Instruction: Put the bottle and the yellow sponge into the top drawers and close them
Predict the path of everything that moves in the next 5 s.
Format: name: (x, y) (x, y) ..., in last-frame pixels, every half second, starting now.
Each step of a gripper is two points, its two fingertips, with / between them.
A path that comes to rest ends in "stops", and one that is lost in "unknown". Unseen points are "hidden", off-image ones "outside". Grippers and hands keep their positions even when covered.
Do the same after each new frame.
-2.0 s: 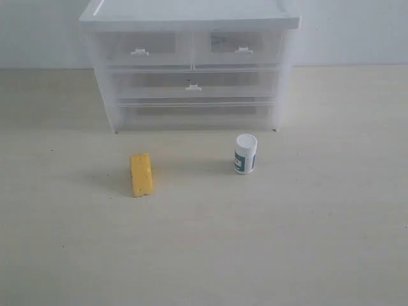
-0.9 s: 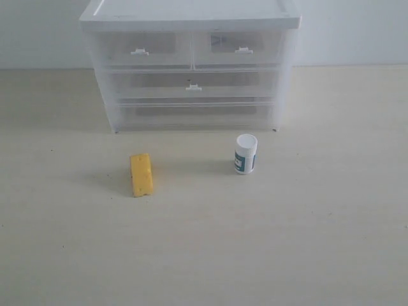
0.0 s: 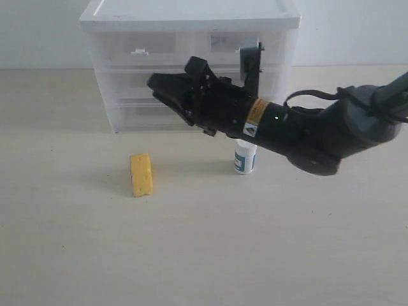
small clear plastic drawer: (143, 48) (143, 48) (140, 51) (136, 54) (132, 59) (125, 74) (119, 86) stops
robot's right gripper: (151, 77)/(155, 88) (137, 59)/(143, 73) (135, 48)/(137, 63) (140, 50)/(141, 51) (125, 80)/(125, 82) (98, 110)/(116, 131) (93, 203)/(133, 185) (120, 188)/(160, 168) (119, 183)/(160, 163) (113, 209)/(150, 171) (121, 203)/(161, 174)

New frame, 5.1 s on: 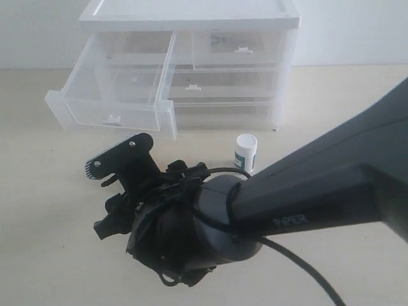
yellow sponge: hidden (141, 175) (108, 189) hidden (111, 60) (117, 106) (117, 106) (118, 105) hidden (126, 76) hidden
small clear plastic drawer: (117, 85) (117, 85) (117, 85) hidden (117, 85) (117, 85) (119, 85) (121, 84) (124, 79) (129, 69) (140, 52)
robot's right gripper: (126, 199)/(167, 174) (117, 189)/(158, 168) (114, 198)/(134, 185) (24, 62)/(57, 44) (98, 80)/(135, 62) (55, 129)/(61, 124) (106, 115)/(111, 111) (113, 108)/(117, 104) (85, 120)/(90, 115) (128, 81)/(132, 76) (132, 33)/(136, 29)

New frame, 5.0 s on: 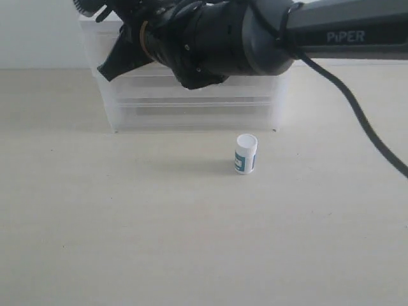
robot's right gripper: (132, 33)/(136, 29) (154, 10)/(160, 7) (154, 51)/(158, 47) (201, 21)/(201, 21) (248, 49)/(248, 49) (289, 59)/(289, 59) (277, 66)/(277, 66) (247, 60)/(246, 77) (240, 38)/(239, 67) (238, 36)/(239, 56) (239, 56)/(239, 58)

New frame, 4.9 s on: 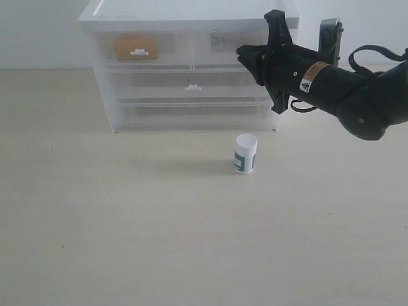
white bottle with teal label: (245, 154) (245, 154) (245, 154) (244, 155) (237, 160) (239, 163) (237, 172) hidden hidden hidden hidden
small clear plastic drawer: (240, 47) (245, 63) (249, 75) stops
robot's right gripper: (239, 53)/(239, 55) (248, 93)/(248, 94) (227, 134)/(252, 139) (229, 164)/(257, 149) (237, 169)/(237, 169) (222, 182)/(256, 148) (218, 175)/(231, 162) (212, 155)/(223, 130) (238, 35)/(250, 3) (246, 74)/(254, 23) (234, 60)/outside

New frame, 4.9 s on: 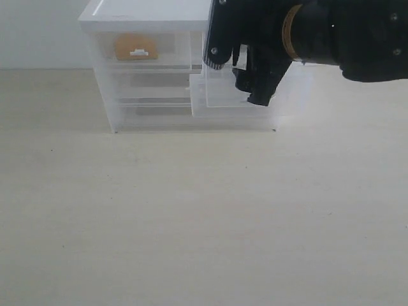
white bottle with teal label: hidden hidden (241, 88) hidden hidden (232, 75) hidden hidden (231, 45) stops
small clear plastic drawer: (249, 75) (249, 75) (249, 75) (249, 75) (248, 72) (245, 62) (242, 53) (240, 47) stops
robot's right gripper: (235, 70)/(251, 2) outside (242, 55)/(243, 54) (241, 51)/(242, 50) (226, 96)/(227, 94) (233, 67)/(234, 65) (217, 53)/(218, 52) (229, 42)/(230, 42) (271, 72)/(273, 71) (355, 169)/(357, 169) (396, 155)/(397, 155)

